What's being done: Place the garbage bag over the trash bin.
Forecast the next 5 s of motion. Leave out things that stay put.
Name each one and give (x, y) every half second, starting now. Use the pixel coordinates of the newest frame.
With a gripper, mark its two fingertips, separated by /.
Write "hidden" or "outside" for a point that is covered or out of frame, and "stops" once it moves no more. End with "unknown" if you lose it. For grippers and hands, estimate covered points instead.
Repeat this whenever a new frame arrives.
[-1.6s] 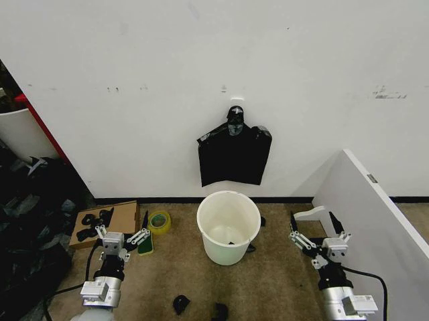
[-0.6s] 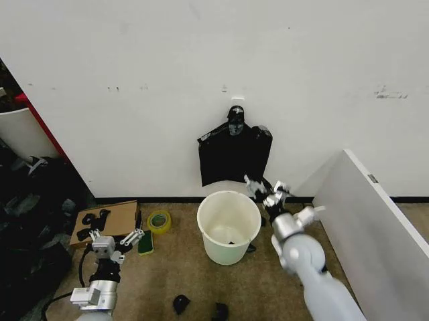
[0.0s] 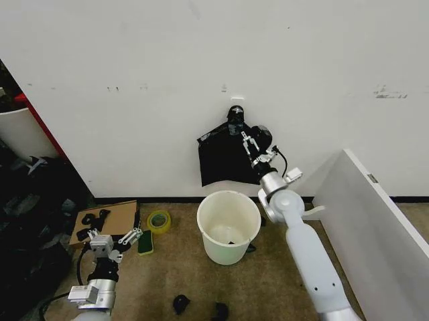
black garbage bag: (235, 152) (235, 152) (235, 151) (235, 151) (234, 150) (233, 153) (234, 164) (234, 167) (234, 170) stops
robot's left gripper: (106, 211)/(137, 211) (104, 211)/(135, 210) (102, 210)/(134, 210) (102, 210)/(134, 210) (106, 210)/(137, 210) (107, 209)/(138, 209) (108, 207)/(138, 207) (111, 209)/(141, 209) (116, 208)/(146, 209) (170, 177)/(196, 190) (205, 163)/(223, 183)
robot's right gripper: (245, 140)/(241, 128) (239, 135)/(234, 124) (238, 130)/(235, 123) (239, 128)/(239, 128) (231, 144)/(231, 144) (222, 178)/(222, 178) (224, 213)/(224, 213) (219, 238)/(219, 238) (220, 242)/(220, 242) (224, 220)/(224, 220) (225, 220)/(225, 220)

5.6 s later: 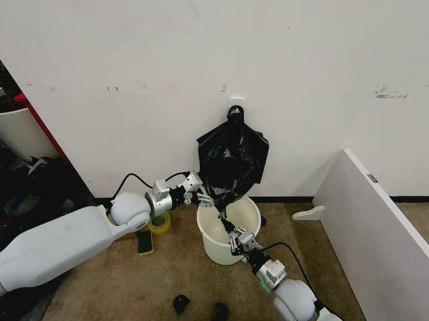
black garbage bag: (231, 169) (230, 169) (231, 168) (226, 166) (233, 165) (226, 165) (226, 167) (226, 168) (225, 169) (223, 170) (224, 176)
robot's left gripper: (211, 172)/(224, 191) (219, 176)/(228, 193) (221, 181)/(224, 186) (215, 173)/(215, 173) (213, 175)/(213, 175) (214, 168)/(214, 168) (214, 172)/(214, 172) (214, 173)/(214, 173) (214, 173)/(214, 173) (205, 166)/(205, 166) (191, 182)/(191, 182)
robot's right gripper: (223, 220)/(223, 220) (219, 218)/(219, 218) (222, 218)/(222, 218) (224, 210)/(220, 213) (243, 191)/(224, 199) (263, 198)/(239, 206) (254, 176)/(230, 185) (242, 176)/(224, 184) (241, 177)/(238, 178) (250, 171)/(250, 171) (252, 175)/(252, 175)

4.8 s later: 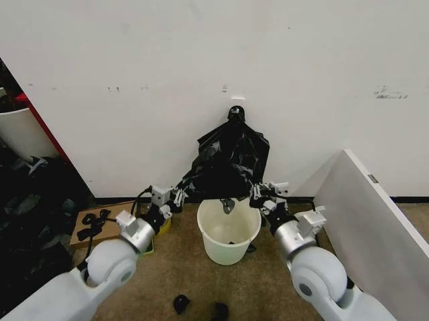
black garbage bag: (223, 171) (225, 183) (227, 194) (227, 199) (225, 202) (224, 207) (222, 211) (223, 218) (225, 226) (225, 230) (225, 230)
robot's left gripper: (190, 175)/(190, 175) (196, 188)/(196, 188) (200, 204)/(200, 204) (199, 210)/(199, 210) (193, 192)/(193, 192) (190, 196)/(190, 196) (188, 211)/(189, 211) (186, 227)/(186, 227) (185, 241)/(185, 241) (181, 236)/(182, 237) (178, 234)/(183, 235)
robot's right gripper: (248, 172)/(248, 172) (254, 180)/(253, 180) (248, 190)/(247, 190) (244, 200)/(244, 200) (238, 188)/(238, 188) (248, 191)/(248, 191) (251, 215)/(251, 215) (261, 232)/(261, 232) (265, 243)/(265, 243) (259, 244)/(259, 244) (261, 243)/(256, 243)

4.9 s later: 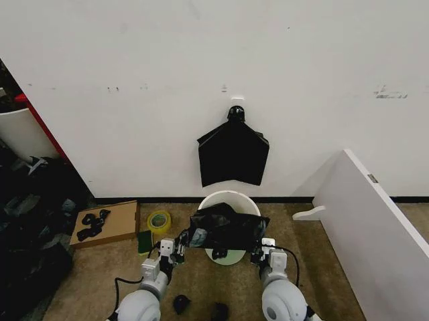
black garbage bag: (225, 230) (225, 231) (219, 229) (214, 228) (214, 231) (217, 229) (219, 227) (219, 226) (219, 225) stops
robot's left gripper: (181, 234)/(184, 235) (166, 235)/(181, 238) (162, 240)/(187, 243) (141, 229)/(164, 227) (141, 228)/(164, 225) (150, 231)/(172, 229) (154, 229)/(177, 229) (154, 229)/(177, 230) (154, 229)/(177, 230) (154, 230)/(177, 232) (156, 230)/(180, 235)
robot's right gripper: (260, 243)/(257, 243) (268, 245)/(252, 245) (282, 248)/(256, 246) (284, 246)/(258, 243) (282, 244)/(256, 242) (286, 215)/(261, 215) (242, 219)/(220, 237) (200, 222)/(187, 240) (192, 231)/(189, 236) (194, 222)/(194, 222) (197, 213)/(197, 213)

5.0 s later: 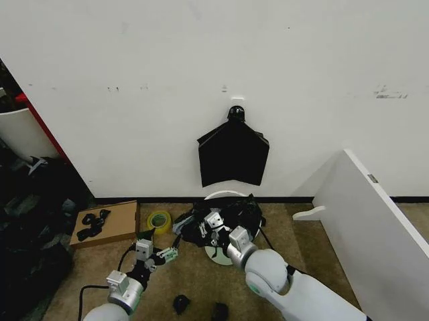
robot's left gripper: (156, 230)/(180, 235) (153, 226)/(177, 230) (156, 221)/(179, 224) (146, 220)/(169, 217) (160, 224)/(184, 229) (162, 223)/(186, 232) (162, 228)/(187, 242) (160, 230)/(185, 240) (164, 238)/(189, 243) stops
robot's right gripper: (197, 213)/(197, 213) (198, 214)/(188, 224) (206, 213)/(186, 233) (215, 217)/(197, 239) (223, 210)/(203, 230) (227, 209)/(208, 230) (237, 215)/(217, 233) (240, 224)/(220, 240) (256, 198)/(236, 208) (258, 194)/(242, 197) (254, 204)/(248, 205)

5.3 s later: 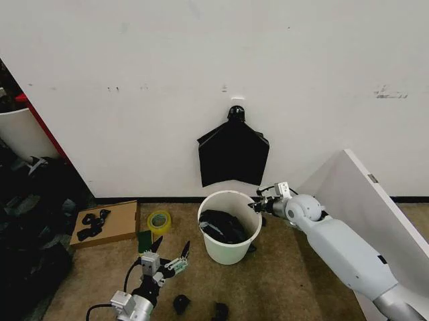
black garbage bag: (223, 227) (221, 221) (222, 216) (224, 220) (218, 221) (218, 221) (219, 221) (218, 221) (217, 221) (217, 219) (217, 217)
robot's left gripper: (162, 237)/(187, 241) (161, 235)/(186, 238) (158, 233)/(183, 236) (153, 230)/(178, 231) (144, 230)/(169, 229) (148, 232)/(172, 231) (150, 231)/(175, 231) (149, 234)/(174, 234) (149, 234)/(174, 234) (150, 235)/(175, 234) (150, 229)/(174, 230)
robot's right gripper: (250, 203)/(250, 203) (255, 203)/(254, 203) (259, 211)/(258, 211) (259, 222)/(259, 222) (251, 225)/(251, 225) (257, 223)/(245, 217) (264, 213)/(240, 209) (226, 217)/(205, 221) (216, 215)/(205, 215) (208, 213)/(208, 213) (208, 203)/(208, 203)

